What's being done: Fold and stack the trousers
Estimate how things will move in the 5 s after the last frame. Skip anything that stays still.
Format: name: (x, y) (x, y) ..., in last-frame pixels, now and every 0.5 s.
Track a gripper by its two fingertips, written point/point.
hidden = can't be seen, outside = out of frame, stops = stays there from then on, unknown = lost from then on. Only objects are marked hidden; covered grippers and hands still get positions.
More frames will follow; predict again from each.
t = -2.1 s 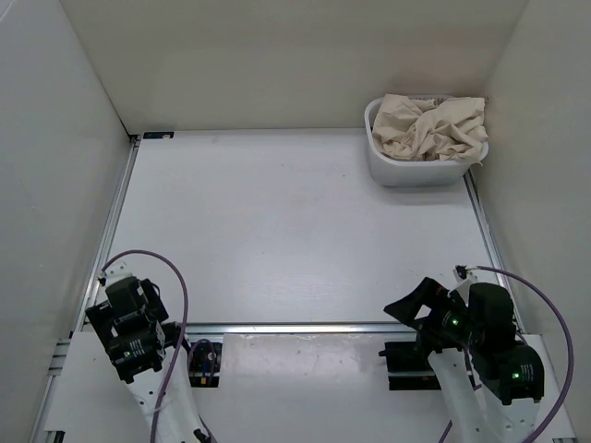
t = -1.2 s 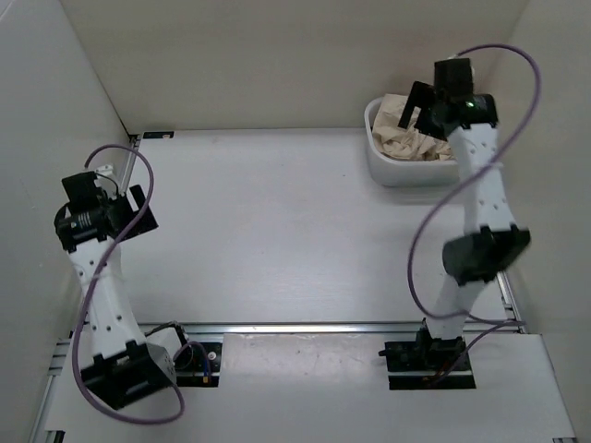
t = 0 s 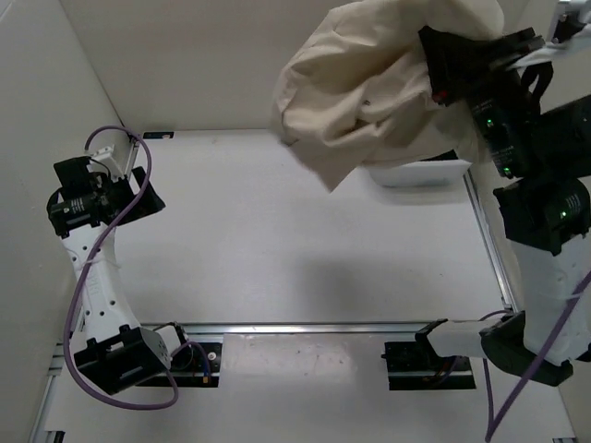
beige trousers: (379, 88) (290, 219) (276, 216) (275, 216) (276, 219) (275, 230) (274, 224) (271, 208) (273, 213) stops
robot's left gripper: (132, 214)/(163, 203) (125, 205)/(157, 195) (183, 211)/(211, 208) (215, 226)/(223, 226) (206, 274)/(233, 281) (177, 269)/(207, 272) (157, 289)/(180, 289) (108, 227)/(137, 218) (109, 276)/(136, 259) (121, 274)/(143, 258) (131, 268)/(131, 267)
robot's right gripper: (416, 26)/(416, 26) (272, 189)/(291, 178) (338, 213)/(363, 213) (317, 250)/(322, 252) (325, 144)/(342, 149) (360, 205)/(382, 213) (373, 190)/(389, 206) (384, 226)/(384, 226) (422, 237)/(440, 253) (382, 245)/(395, 266) (390, 227)/(395, 250)

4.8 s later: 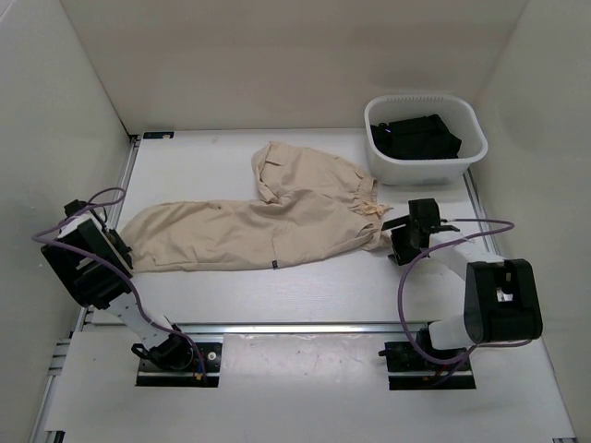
beige trousers: (272, 217) (272, 217) (277, 209) (297, 239) (314, 266) (314, 266) (312, 267) (307, 263) stops
robot's left gripper: (131, 268)/(131, 267) (130, 268)/(131, 268) (125, 263)/(126, 263) (126, 319)/(153, 300) (192, 167)/(220, 167) (314, 205)/(335, 215) (289, 217)/(289, 217) (244, 159)/(245, 159) (232, 192)/(260, 203) (223, 244)/(250, 253) (223, 220)/(249, 229)
robot's right gripper: (384, 231)/(391, 254) (376, 225)/(380, 245) (424, 198)/(424, 198) (452, 283)/(467, 306) (449, 241)/(466, 263) (432, 250)/(447, 270) (435, 280)/(435, 280) (434, 279)/(434, 279) (440, 254)/(457, 271) (439, 232)/(453, 250) (437, 235)/(448, 249)

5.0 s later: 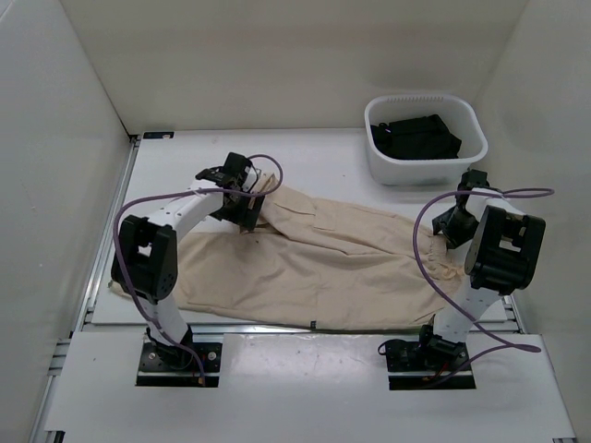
beige trousers: (304, 264) (302, 261) (297, 253) (293, 259) (292, 261) (292, 260) (292, 253) (290, 262) stops
robot's left gripper: (222, 220)/(249, 228) (229, 224)/(230, 224) (189, 150)/(189, 150) (165, 231)/(195, 236) (145, 219)/(171, 210) (172, 224)/(173, 223) (111, 224)/(113, 223) (140, 270)/(142, 269) stops
robot's right gripper: (437, 235)/(448, 249) (440, 239)/(440, 239) (441, 236)/(441, 236) (441, 236)/(441, 237) (444, 231)/(445, 231) (445, 225)/(445, 226) (447, 212)/(467, 231) (452, 209)/(460, 236) (429, 207)/(426, 233) (441, 209)/(436, 237) (430, 221)/(427, 240)

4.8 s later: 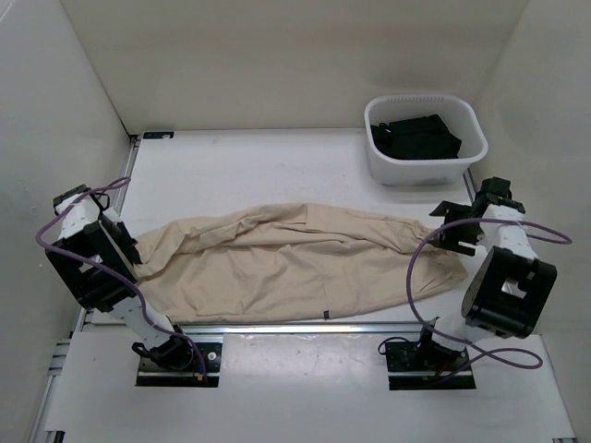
beige trousers: (290, 265) (291, 265) (291, 271) (291, 277) (296, 266) (303, 256) (303, 256) (294, 252) (285, 249) stops
robot's left gripper: (140, 267)/(142, 266) (117, 244)/(118, 242) (114, 258)/(116, 256) (131, 294)/(133, 292) (119, 185)/(121, 184) (133, 251)/(158, 235) (154, 315)/(178, 303) (161, 301)/(162, 301) (135, 280)/(161, 267) (90, 266)/(117, 245) (126, 287)/(142, 270)
robot's right gripper: (432, 217)/(428, 242) (436, 232)/(436, 232) (467, 241)/(467, 241) (452, 269)/(452, 269) (460, 233)/(460, 233) (446, 195)/(455, 208) (426, 180)/(447, 191) (367, 242)/(390, 245) (360, 263)/(382, 268) (388, 244)/(409, 254) (419, 270)/(440, 291)

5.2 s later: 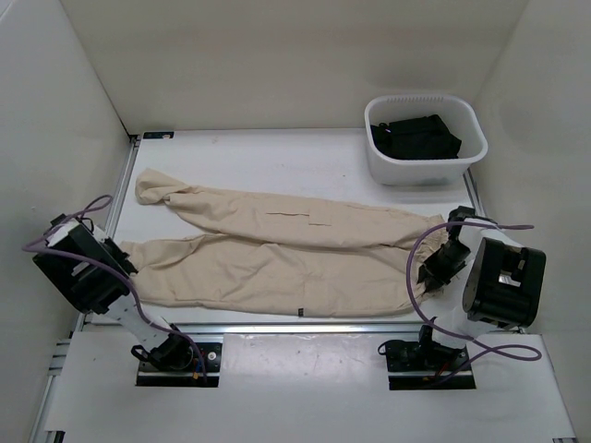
robot's left gripper: (137, 274)/(138, 273) (171, 261)/(198, 256) (185, 229)/(215, 229) (143, 256)/(164, 241) (159, 236)/(174, 222) (169, 241)/(170, 240) (110, 295)/(110, 294) (100, 303)/(100, 303) (98, 306)/(115, 295) (106, 228)/(128, 218) (138, 223)/(156, 212)
robot's right gripper: (420, 285)/(425, 290) (418, 285)/(424, 290) (418, 285)/(424, 290) (419, 285)/(425, 291) (419, 285)/(425, 291) (420, 287)/(424, 290) (424, 289)/(425, 290) (433, 288)/(434, 289) (438, 279)/(455, 291) (453, 233)/(470, 246) (443, 218)/(458, 231)

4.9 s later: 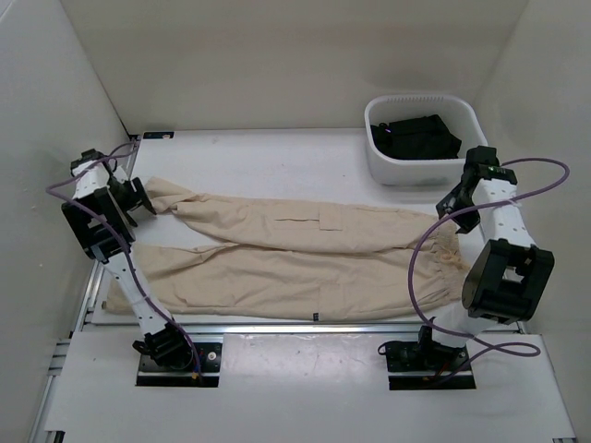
beige trousers: (287, 258) (287, 258) (287, 258) (282, 261) (280, 273) (280, 276) (281, 288) (281, 288) (281, 287) (292, 257) (299, 240)
robot's left gripper: (138, 224)/(156, 213) (153, 208)/(153, 208) (147, 211)/(148, 211) (127, 199)/(127, 199) (110, 284)/(110, 284) (100, 277)/(100, 276) (96, 304)/(97, 303) (79, 298)/(102, 279) (128, 310)/(152, 300) (133, 260)/(155, 255) (143, 258)/(166, 253)
robot's right gripper: (443, 218)/(458, 231) (438, 210)/(452, 223) (443, 222)/(444, 223) (450, 217)/(450, 217) (454, 266)/(454, 266) (468, 242)/(468, 242) (472, 286)/(472, 286) (461, 258)/(471, 269) (411, 302)/(411, 302) (425, 246)/(425, 246) (428, 212)/(453, 232)

